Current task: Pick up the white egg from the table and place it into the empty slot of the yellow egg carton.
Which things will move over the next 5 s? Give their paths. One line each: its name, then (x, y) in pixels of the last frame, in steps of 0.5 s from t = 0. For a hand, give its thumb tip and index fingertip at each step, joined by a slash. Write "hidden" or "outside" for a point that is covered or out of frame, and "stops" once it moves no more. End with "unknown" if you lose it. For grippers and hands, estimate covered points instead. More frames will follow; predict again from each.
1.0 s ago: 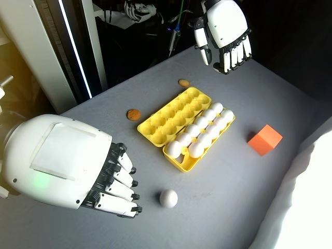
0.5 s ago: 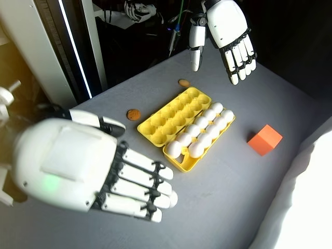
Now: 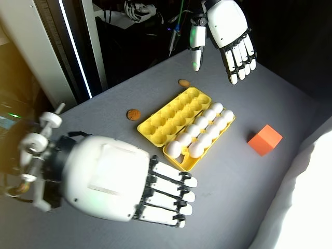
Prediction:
left robot hand: (146, 164)/(196, 183) (158, 184)/(192, 196) (162, 190)/(196, 199) (161, 191)/(190, 201) (159, 192)/(184, 202) (159, 192)/(181, 201) (160, 192)/(178, 199) (164, 189)/(182, 195) (177, 168)/(196, 172) (181, 154)/(199, 157) (178, 152)/(195, 156)

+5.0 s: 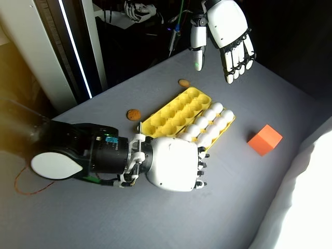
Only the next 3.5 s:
left robot hand: (178, 152)/(195, 156) (179, 155)/(197, 161) (179, 155)/(198, 161) (177, 155)/(196, 160) (173, 154)/(195, 161) (170, 152)/(201, 162) (168, 146)/(210, 158) (117, 153)/(160, 170)

